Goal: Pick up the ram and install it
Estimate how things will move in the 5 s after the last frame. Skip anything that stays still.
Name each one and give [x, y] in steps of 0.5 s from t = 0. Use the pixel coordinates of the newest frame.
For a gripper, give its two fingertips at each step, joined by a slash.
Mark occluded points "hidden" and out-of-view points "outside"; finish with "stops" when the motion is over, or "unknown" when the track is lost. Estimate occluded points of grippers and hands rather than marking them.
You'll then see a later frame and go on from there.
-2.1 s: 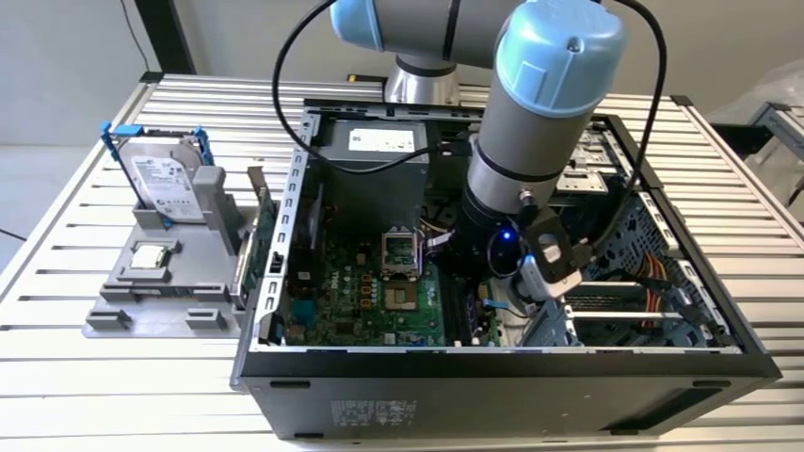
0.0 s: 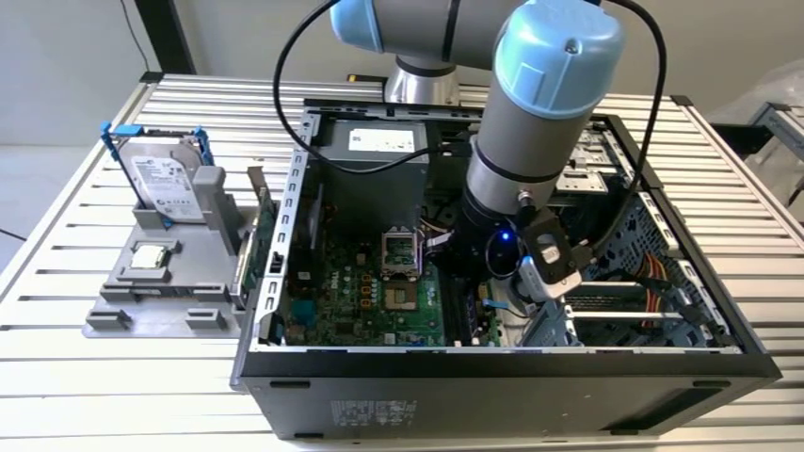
gripper: [468, 289]/[468, 289] [467, 289]/[467, 289] [467, 290]/[467, 290] [467, 291]/[467, 291] [467, 291]/[467, 291] [502, 286]/[435, 285] [506, 279]/[437, 277] [511, 268]/[439, 266] [514, 262]/[441, 260] [475, 266]/[475, 266] [475, 265]/[475, 265]

